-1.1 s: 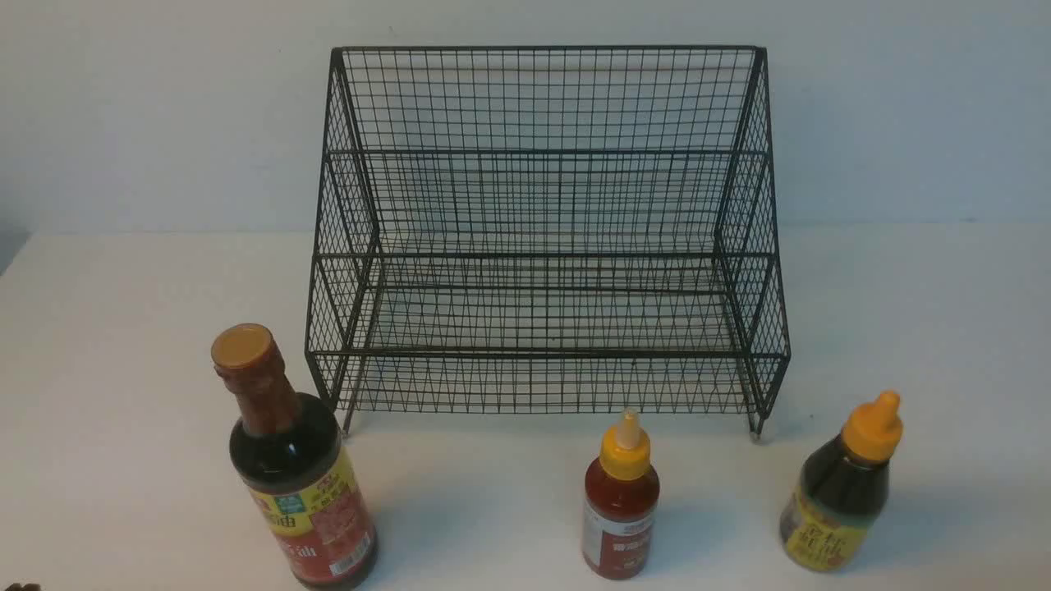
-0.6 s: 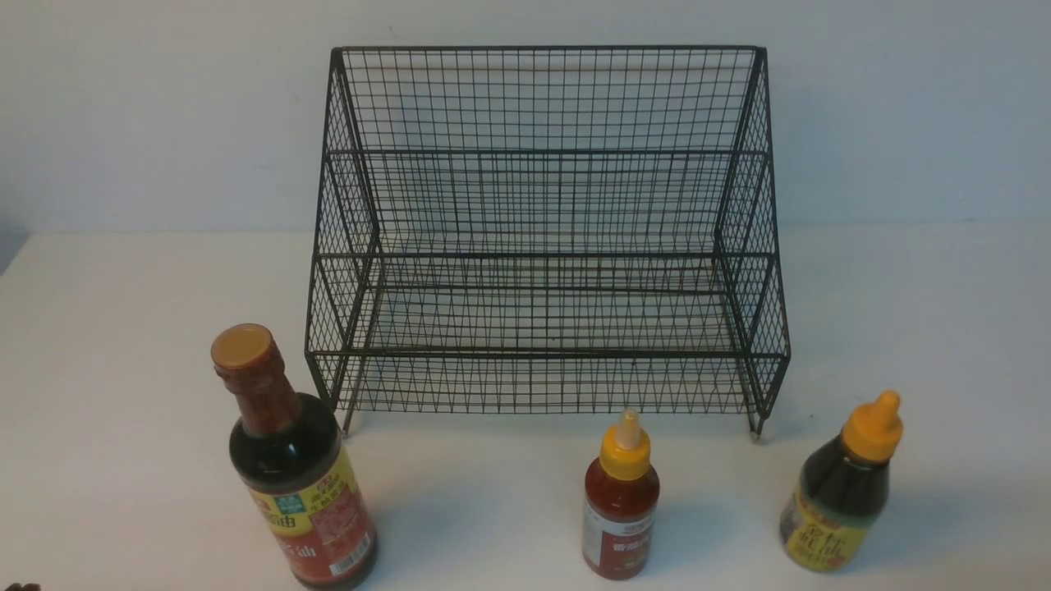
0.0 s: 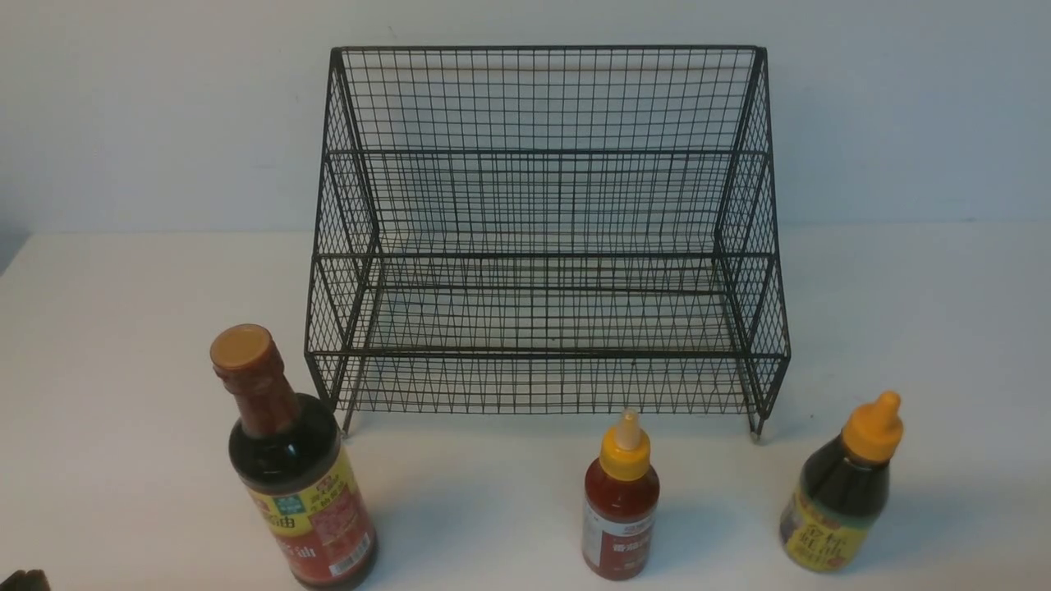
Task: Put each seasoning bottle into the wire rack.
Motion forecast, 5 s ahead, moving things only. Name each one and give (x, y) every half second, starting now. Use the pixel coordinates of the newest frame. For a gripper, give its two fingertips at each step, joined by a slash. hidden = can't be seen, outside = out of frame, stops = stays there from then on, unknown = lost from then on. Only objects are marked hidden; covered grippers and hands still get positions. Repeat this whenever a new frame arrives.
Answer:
tall soy sauce bottle: (297, 468) (297, 468) (297, 468) (297, 468) (285, 414) (250, 254) (355, 103) (443, 77) (442, 148) (446, 202) (450, 215)
robot's left gripper: outside (41, 585)/(41, 585) (55, 506)/(93, 519) (160, 328)/(261, 359) (231, 357)/(299, 389) (125, 110)/(171, 119) outside outside outside (445, 86)/(471, 99) (452, 94)/(478, 107)

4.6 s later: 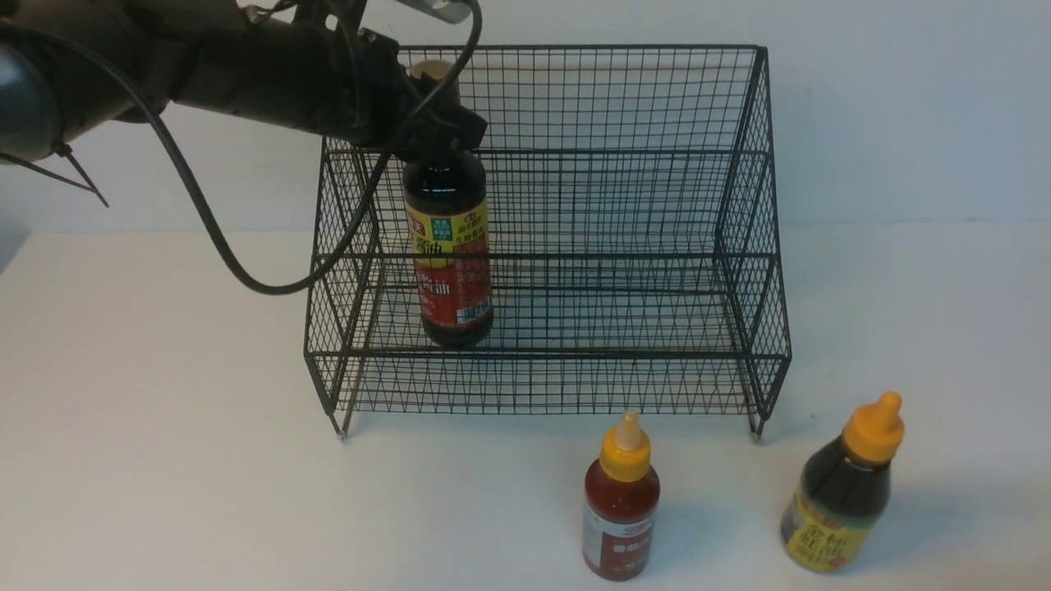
robot's left gripper: (448, 90)/(474, 103) (450, 91)/(478, 104) (406, 38)/(467, 64) (201, 17)/(219, 25) (44, 335)/(44, 335) outside (49, 556)/(49, 556) outside outside stops

